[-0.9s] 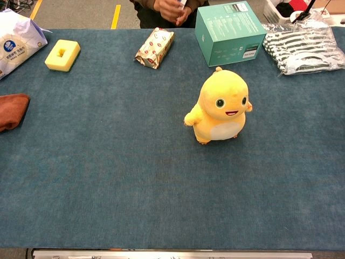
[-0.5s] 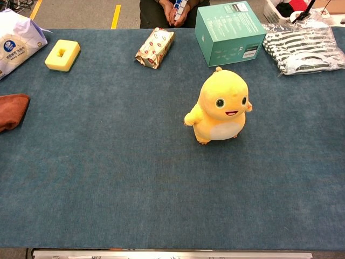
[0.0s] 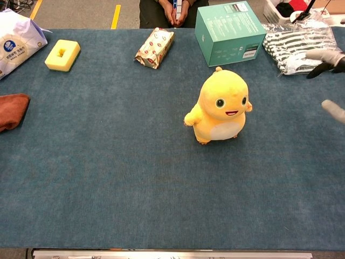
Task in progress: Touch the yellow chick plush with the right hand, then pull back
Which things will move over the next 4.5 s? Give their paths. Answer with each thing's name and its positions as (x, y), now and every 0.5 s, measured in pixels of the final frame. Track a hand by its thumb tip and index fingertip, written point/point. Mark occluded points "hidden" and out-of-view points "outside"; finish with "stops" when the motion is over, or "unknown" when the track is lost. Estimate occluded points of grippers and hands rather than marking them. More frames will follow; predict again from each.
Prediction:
five-fingered robot hand: (323, 103)/(307, 54) (284, 147)/(252, 117) (251, 170)/(222, 146) (237, 159)/(211, 136) (241, 159)/(215, 135) (244, 162)/(217, 139) (238, 152)/(212, 129) (265, 150)/(238, 121) (309, 87)/(289, 45) outside
human hand on the left: (174, 12)/(176, 23) (178, 13)/(180, 25) stops
human hand on the right: (183, 12)/(179, 23) (187, 13)/(185, 25) (189, 13)/(187, 26) (187, 14)/(184, 26) (185, 15)/(183, 26) (186, 15)/(183, 26) (186, 15)/(183, 26) (186, 15)/(183, 26) (187, 15)/(185, 26) (188, 15)/(188, 26)

